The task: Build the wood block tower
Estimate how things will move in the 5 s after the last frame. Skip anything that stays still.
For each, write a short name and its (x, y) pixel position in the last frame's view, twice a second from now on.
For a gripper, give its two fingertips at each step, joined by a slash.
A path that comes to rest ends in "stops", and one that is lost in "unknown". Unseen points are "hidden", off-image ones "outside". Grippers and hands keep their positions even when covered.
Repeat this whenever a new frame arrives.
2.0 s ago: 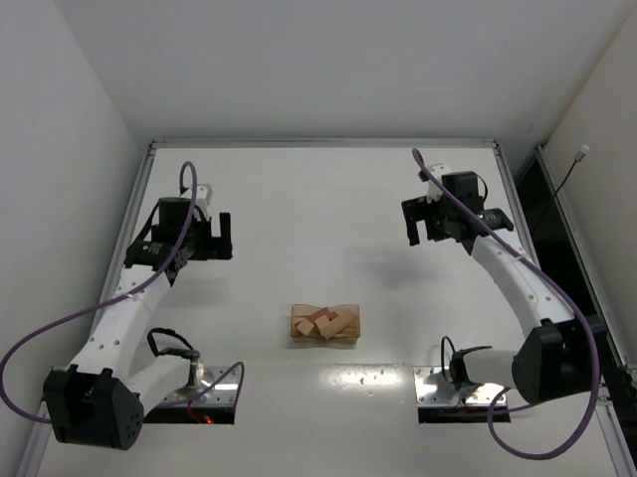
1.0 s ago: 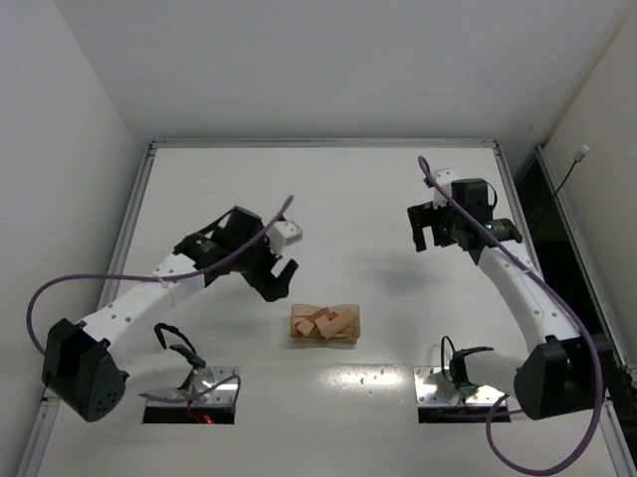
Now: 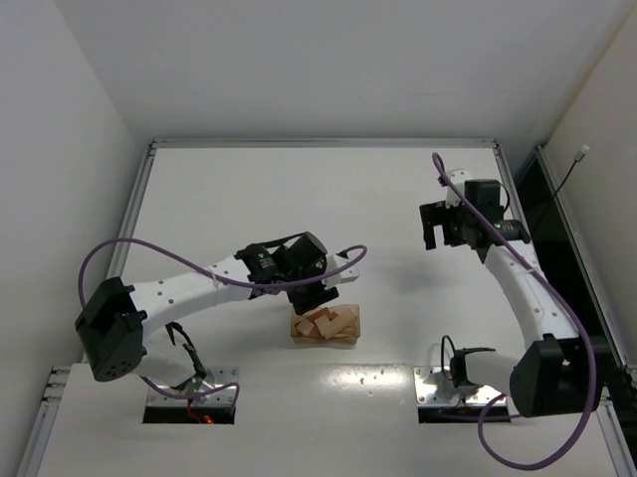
translucent amber box: (325, 324) (325, 324) (326, 323) (328, 318) (310, 277) (284, 234) (277, 227) (282, 235) (285, 236) (286, 235) (298, 236)
long light wood plank: (337, 324) (337, 324) (338, 323) (341, 320) hidden hidden hidden hidden (331, 275) hidden hidden
long reddish wood plank: (317, 317) (317, 317) (317, 317) (320, 315) hidden hidden (281, 224) (284, 233) (287, 236) hidden hidden
striped brown wood block: hidden hidden hidden hidden hidden hidden (292, 221) (293, 225) (298, 226) (305, 226) (306, 226)
reddish wood arch block: (331, 318) (331, 318) (332, 318) (333, 315) hidden hidden (279, 226) (284, 239) (287, 242) hidden (310, 264)
robot's left gripper: (312, 292)/(317, 307) (309, 290)/(314, 309) (305, 300)/(309, 318) (305, 311)/(305, 311) (288, 279)/(288, 279) (261, 247)/(261, 247) (273, 235)/(273, 235) (269, 243)/(269, 243) (273, 238)/(273, 238) (274, 246)/(274, 246) (281, 244)/(281, 244)

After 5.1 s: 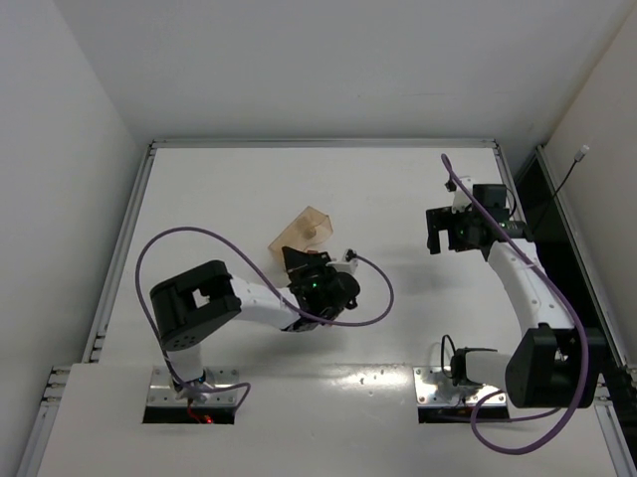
translucent amber box: (301, 236) (290, 238) (276, 225) (278, 198) (253, 216) (207, 198) (187, 185) (183, 184) (181, 190) stops
robot's left gripper: (286, 247)/(286, 247) (290, 247)/(290, 247) (260, 231)/(260, 231) (268, 224)/(268, 224) (236, 223)/(236, 223) (188, 210)/(188, 210) (172, 191)/(172, 191) (168, 204)/(185, 204) (146, 161)/(172, 162) (206, 177)/(234, 188) (212, 207)/(239, 213)
robot's right gripper: (428, 243)/(461, 237) (428, 243)/(460, 237) (428, 245)/(461, 238) (426, 243)/(458, 237) (420, 244)/(451, 237) (414, 246)/(442, 238) (411, 248)/(438, 240) (410, 250)/(436, 241) (409, 249)/(436, 240) (363, 283)/(379, 257) (340, 276)/(358, 254)

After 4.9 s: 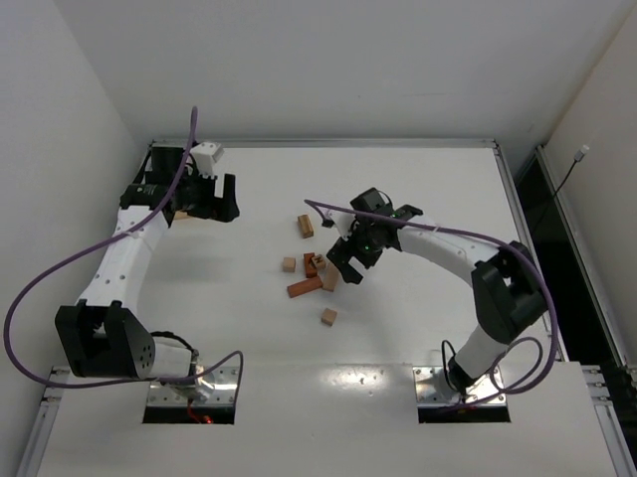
long light wood plank: (331, 275) (331, 275) (331, 275) (333, 272) (337, 262) (332, 242) (325, 242) (326, 242) (326, 242) (326, 242) hidden
robot's left gripper: (212, 206)/(240, 212) (209, 210)/(237, 214) (204, 208)/(233, 212) (204, 206)/(233, 210) (205, 208)/(234, 212) (206, 210)/(235, 214) (206, 210)/(235, 214) (206, 210)/(235, 213) (206, 213)/(235, 217) (197, 215)/(230, 218) (195, 217)/(229, 220)
robot's right gripper: (345, 280)/(361, 256) (325, 275)/(345, 266) (325, 280)/(346, 275) (325, 276)/(340, 274) (338, 269)/(340, 269) (326, 244)/(327, 245) (320, 238)/(330, 243) (345, 240)/(357, 242) (317, 276)/(319, 260) (308, 298)/(302, 280) (300, 301)/(293, 286)

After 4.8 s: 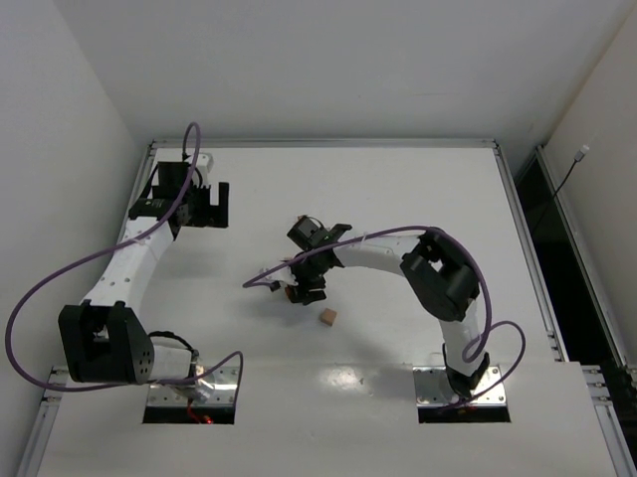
long reddish wood plank: (302, 286) (302, 286) (304, 288) (344, 242) (349, 240) (347, 239) stops
robot's right gripper: (303, 303)/(296, 287) (300, 303)/(293, 288) (299, 296)/(298, 294) (334, 229)/(335, 228) (341, 248)/(343, 248) (344, 237)/(345, 238) (340, 237)/(343, 238) (338, 234)/(345, 239) (353, 236)/(356, 238) (366, 235)/(366, 235) (362, 235)/(362, 235)

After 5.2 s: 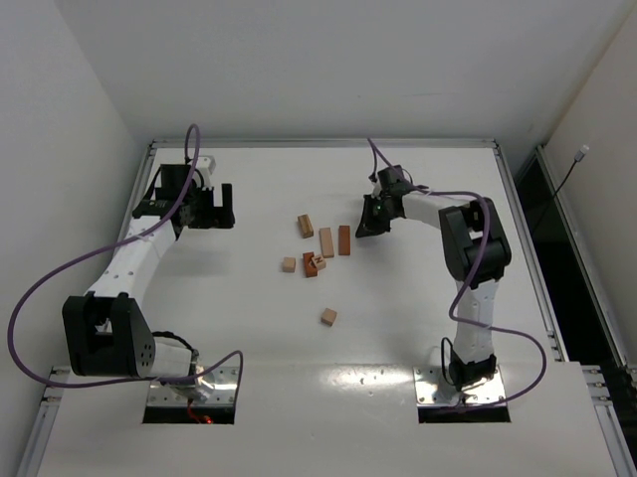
robot's left gripper: (203, 219)/(235, 220) (203, 220)/(235, 221) (203, 220)/(236, 221) (204, 220)/(236, 221) (204, 220)/(236, 221) (204, 220)/(236, 221) (204, 223)/(236, 224) (235, 227)/(265, 239) (230, 226)/(261, 238) stops
robot's right gripper: (356, 235)/(356, 235) (348, 239)/(348, 239) (343, 240)/(343, 240) (342, 241)/(342, 241) (345, 246)/(345, 246) (341, 248)/(341, 248) (355, 251)/(359, 253) (379, 237)/(380, 237) (360, 238)/(360, 238) (343, 234)/(343, 234) (339, 234)/(339, 234)

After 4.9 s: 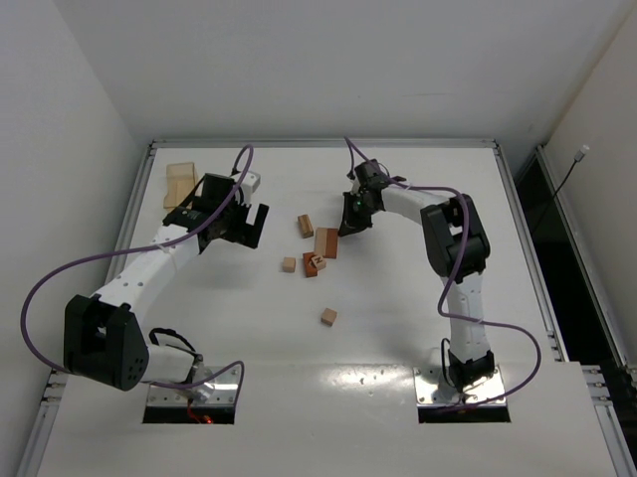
robot's left gripper: (228, 226)/(259, 237) (229, 226)/(260, 238) (248, 248)/(278, 260) (263, 261)/(292, 269) (277, 259)/(303, 265) (285, 264)/(298, 267) (287, 258)/(293, 260) (285, 226)/(292, 227) (283, 209)/(290, 210) (284, 206)/(291, 207) (312, 220)/(319, 221)
robot's right gripper: (339, 234)/(339, 234) (352, 237)/(354, 238) (378, 226)/(392, 225) (383, 225)/(399, 223) (387, 228)/(403, 226) (389, 228)/(405, 227) (389, 228)/(404, 227) (388, 211)/(401, 208) (387, 186)/(409, 175) (381, 176)/(405, 167) (375, 196)/(405, 188)

